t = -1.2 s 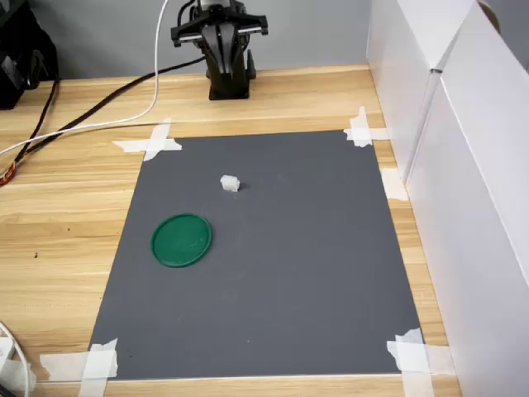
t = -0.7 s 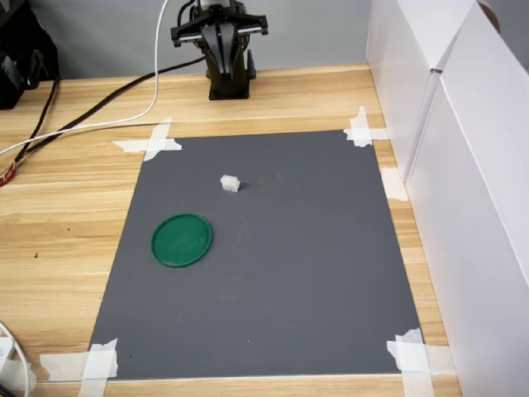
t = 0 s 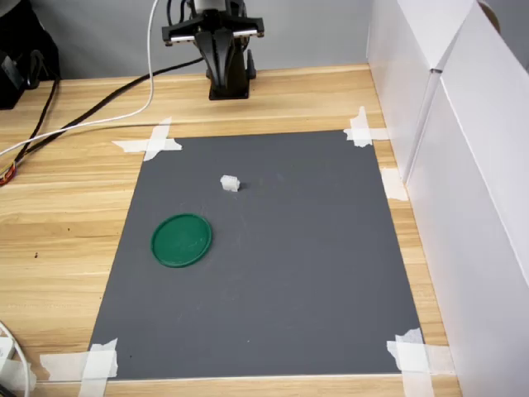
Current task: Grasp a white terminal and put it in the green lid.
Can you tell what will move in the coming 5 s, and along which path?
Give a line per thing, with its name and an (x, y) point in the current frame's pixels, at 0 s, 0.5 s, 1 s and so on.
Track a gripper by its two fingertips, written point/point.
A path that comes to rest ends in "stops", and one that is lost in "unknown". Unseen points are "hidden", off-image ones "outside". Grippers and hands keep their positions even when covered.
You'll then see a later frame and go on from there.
gripper: (224, 91)/(224, 91) (226, 84)/(226, 84) (195, 85)/(195, 85) (203, 110)/(203, 110) (220, 123)/(216, 126) (233, 119)/(201, 141) (233, 117)/(202, 141) (235, 143)/(207, 170) (236, 145)/(211, 173) (237, 158)/(214, 186) (238, 168)/(217, 195)

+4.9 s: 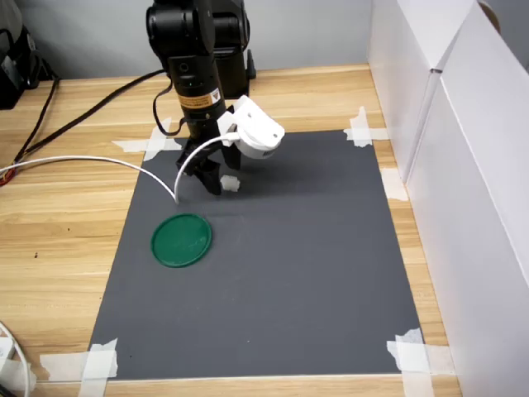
white terminal: (231, 183) (231, 183) (230, 184) (228, 180) (200, 197) (171, 219) (172, 227) stops
gripper: (237, 165)/(216, 192) (239, 173)/(221, 196) (234, 181)/(230, 185) (231, 177)/(226, 181) (182, 185)/(175, 189) (175, 217)/(169, 221) (191, 220)/(162, 240) (176, 212)/(143, 224) (123, 27)/(123, 27) (167, 47)/(167, 47) (190, 75)/(190, 75)

